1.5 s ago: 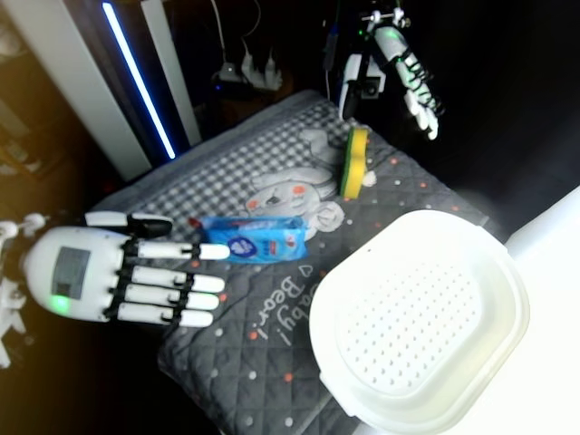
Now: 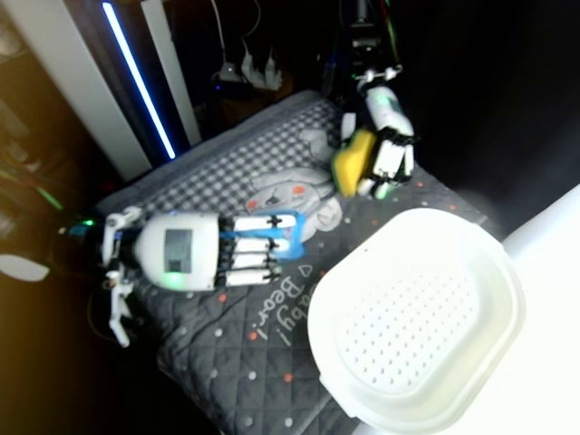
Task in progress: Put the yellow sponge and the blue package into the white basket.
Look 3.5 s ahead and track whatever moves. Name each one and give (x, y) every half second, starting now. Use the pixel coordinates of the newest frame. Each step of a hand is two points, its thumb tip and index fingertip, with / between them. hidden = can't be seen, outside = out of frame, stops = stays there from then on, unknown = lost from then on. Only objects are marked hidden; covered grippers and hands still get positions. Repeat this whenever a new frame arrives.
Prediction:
yellow sponge: (354, 162) (376, 154) (398, 146) (411, 156) (412, 192) (414, 228) (400, 239) (390, 242)
blue package: (250, 237) (288, 243) (326, 249) (357, 262) (376, 283) (396, 305) stops
left robot hand: (258, 222)/(295, 220) (301, 226)/(341, 224) (344, 230)/(386, 229) (371, 231)/(420, 236) (374, 227)/(438, 248) (377, 223)/(455, 260) (274, 190)/(351, 220) (197, 167)/(270, 188)
right robot hand: (344, 152)/(363, 191) (365, 142)/(386, 188) (386, 133)/(409, 186) (397, 144)/(434, 200) (391, 185)/(460, 240) (385, 227)/(486, 280) (342, 164)/(429, 194) (311, 111)/(382, 124)

